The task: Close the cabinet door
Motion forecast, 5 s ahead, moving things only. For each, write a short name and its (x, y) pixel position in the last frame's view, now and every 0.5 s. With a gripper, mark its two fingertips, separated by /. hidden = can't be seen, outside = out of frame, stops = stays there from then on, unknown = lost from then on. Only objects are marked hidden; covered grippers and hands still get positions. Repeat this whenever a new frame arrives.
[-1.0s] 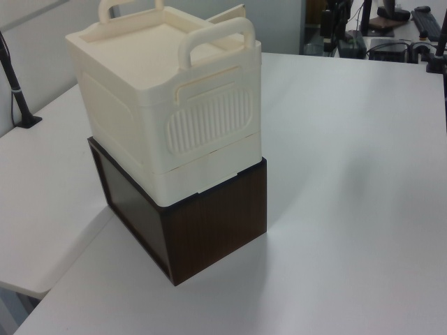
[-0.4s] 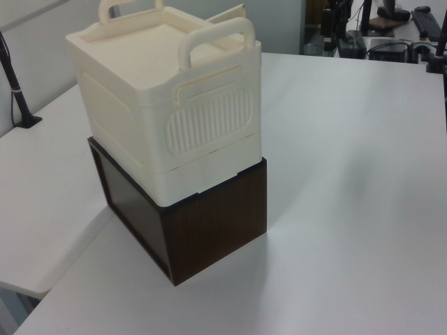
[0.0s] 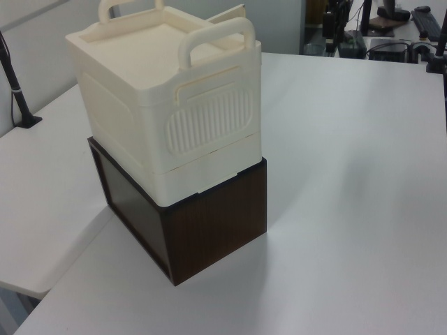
gripper: (339, 40)/(331, 51) (335, 49)/(335, 49) (326, 46)/(326, 46) (284, 17)/(284, 17) (257, 21)/(257, 21) (241, 17)/(241, 17) (235, 24)/(235, 24) (238, 18)/(238, 18) outside outside outside

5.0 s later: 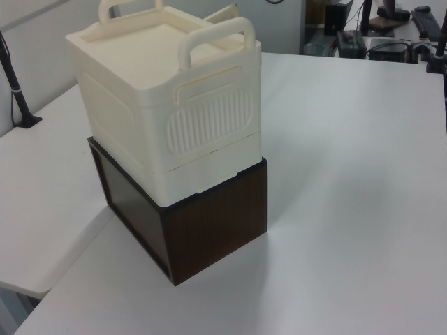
cream plastic cabinet door: (210, 45) (215, 46) (228, 50) (234, 57) (232, 71) (226, 75) hidden hidden hidden hidden hidden
gripper: outside (226, 4)/(226, 4) (235, 17)/(235, 17) (253, 34)/(253, 34) (261, 49)/(261, 49) (259, 59)/(259, 59) (240, 74)/(240, 74) (233, 78)/(233, 79) (247, 83)/(247, 83) (296, 70)/(296, 70) (323, 58)/(322, 60)

